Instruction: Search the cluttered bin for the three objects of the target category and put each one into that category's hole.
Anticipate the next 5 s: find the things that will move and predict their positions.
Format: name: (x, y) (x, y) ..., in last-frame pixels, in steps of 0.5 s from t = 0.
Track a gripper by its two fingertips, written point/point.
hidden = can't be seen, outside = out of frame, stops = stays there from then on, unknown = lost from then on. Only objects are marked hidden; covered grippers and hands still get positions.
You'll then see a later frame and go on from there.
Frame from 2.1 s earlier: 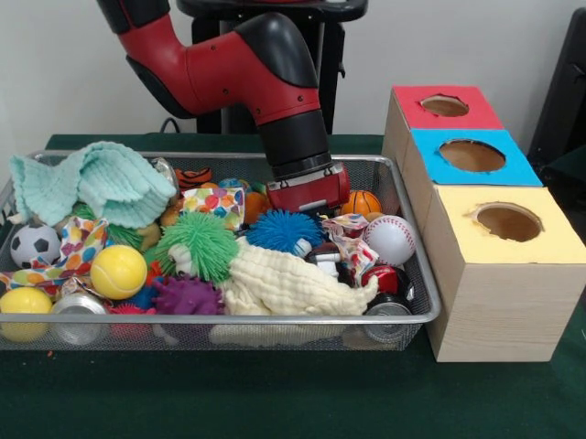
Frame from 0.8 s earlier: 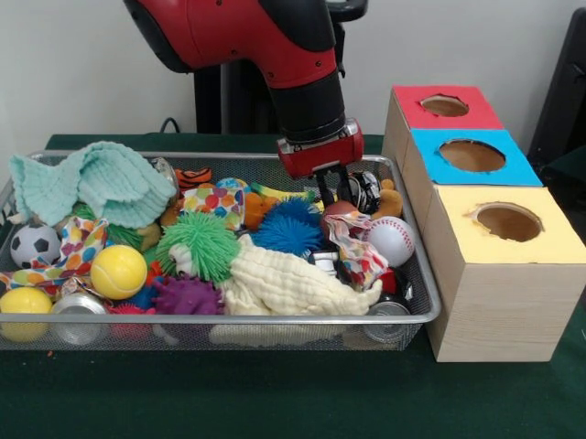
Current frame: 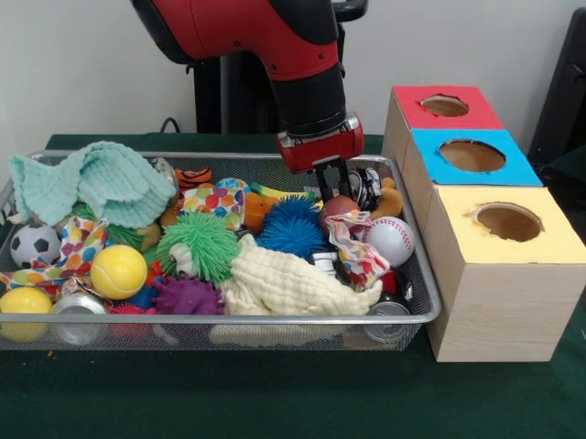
brown toy football: (340, 215) (336, 212) (328, 192) (322, 184) (320, 184) (320, 186) (320, 187) (307, 183) stops
crushed black can: (363, 189) (364, 185) (363, 190) (352, 205) stops
gripper: (340, 209)/(336, 210) (336, 206)/(332, 207) (327, 186)/(323, 187) (318, 172)/(315, 173) (316, 170)/(309, 172) (315, 169)/(288, 174) (313, 168)/(286, 173) (302, 157)/(273, 161) (299, 153)/(266, 157) (311, 171)/(276, 175) (331, 184)/(294, 188)

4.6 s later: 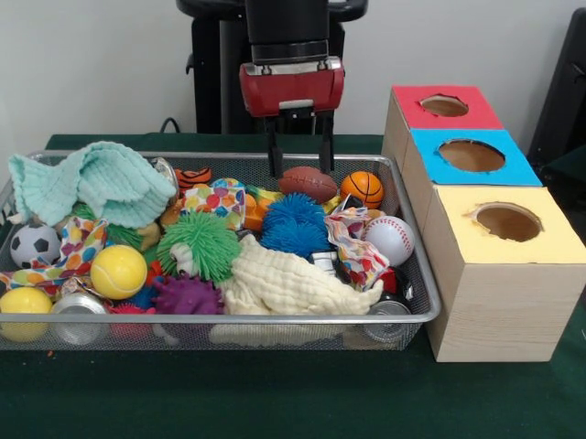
gripper: (323, 178)/(287, 182) (339, 188)/(303, 193) (370, 189)/(338, 195) (376, 186)/(345, 190) (370, 182)/(337, 183) (360, 189)/(328, 187) (351, 208)/(323, 205) (339, 222)/(312, 221) (314, 238)/(288, 238) (295, 260)/(270, 261) (274, 279)/(248, 282)

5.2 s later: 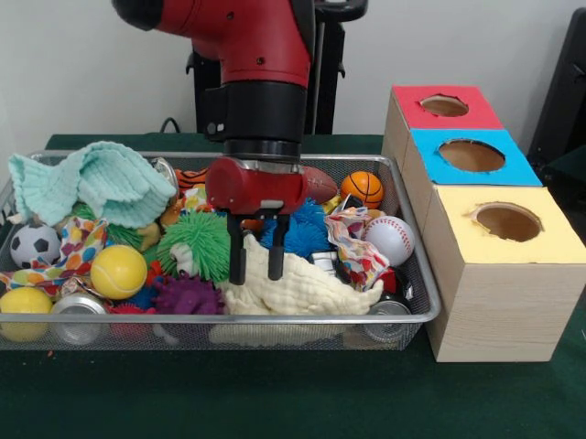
cream knitted cloth: (291, 291) (291, 291) (291, 291) (293, 292) (295, 291) (294, 289) (293, 289) (294, 272) (294, 250) (295, 226) (302, 189)
green spiky ball with eyes: (198, 248) (198, 248) (198, 248) (199, 248) (202, 249) (204, 249) (204, 249) (206, 249) (207, 250) (209, 251) (212, 253)
gripper: (273, 279)/(247, 283) (251, 286)/(221, 290) (254, 282)/(220, 287) (278, 272)/(245, 279) (306, 276)/(276, 285) (300, 283)/(284, 288) (290, 285)/(290, 285) (294, 258)/(294, 258) (308, 216)/(308, 216) (320, 197)/(320, 197) (329, 160)/(329, 160)

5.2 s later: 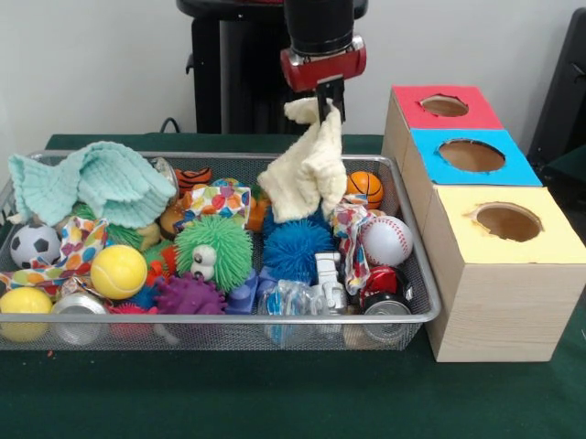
cream knitted cloth: (306, 167) (325, 144) (336, 128) (342, 135) (346, 148) (348, 148) (353, 148) stops
gripper: (332, 129)/(332, 129) (341, 101)/(341, 101) (351, 88)/(351, 88) (362, 108)/(362, 108) (369, 123)/(369, 123) (374, 120)/(361, 124) (376, 117)/(350, 125) (373, 115)/(347, 122) (366, 109)/(338, 114) (358, 110)/(328, 113) (359, 117)/(327, 120)

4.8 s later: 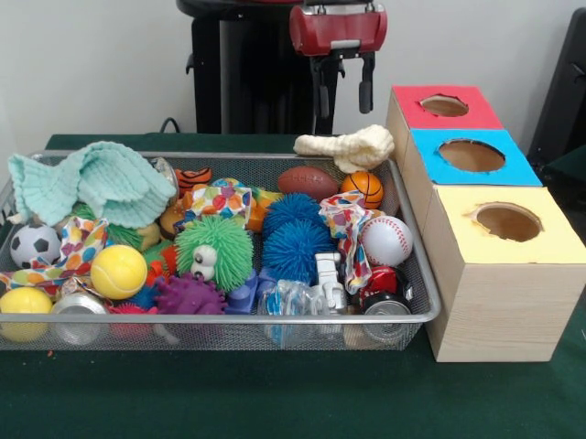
gripper: (358, 113)/(327, 116) (359, 124)/(326, 127) (359, 140)/(328, 143) (343, 170)/(311, 172) (328, 200)/(297, 202) (311, 246)/(284, 247) (295, 275)/(268, 276) (270, 287)/(243, 287) (274, 299)/(245, 300) (287, 305)/(258, 307) (298, 299)/(268, 302)

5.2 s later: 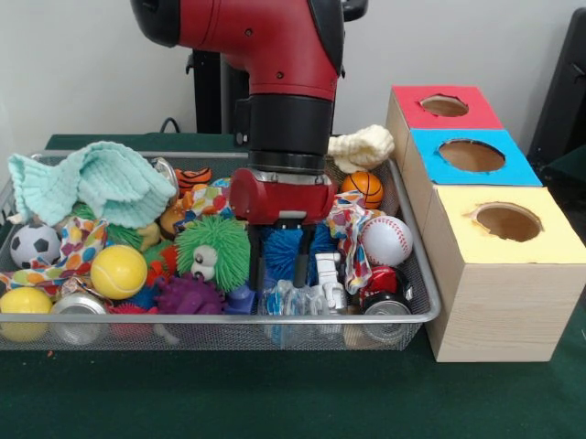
blue spiky ball: (298, 252) (298, 252) (298, 252) (298, 251) (301, 250) (308, 246) (309, 246) (307, 254) stops
crumpled polka-dot wrapper: (350, 234) (350, 234) (350, 234) (350, 234) (351, 235) (359, 235) (361, 238) (361, 239) (357, 238) stops
gripper: (292, 288)/(262, 291) (276, 273)/(245, 276) (279, 274)/(249, 279) (293, 270)/(264, 277) (303, 270)/(274, 278) (320, 268)/(294, 277) (324, 265)/(303, 272) (329, 264)/(312, 270) (332, 261)/(315, 265) (345, 265)/(328, 268) (338, 280)/(320, 283)

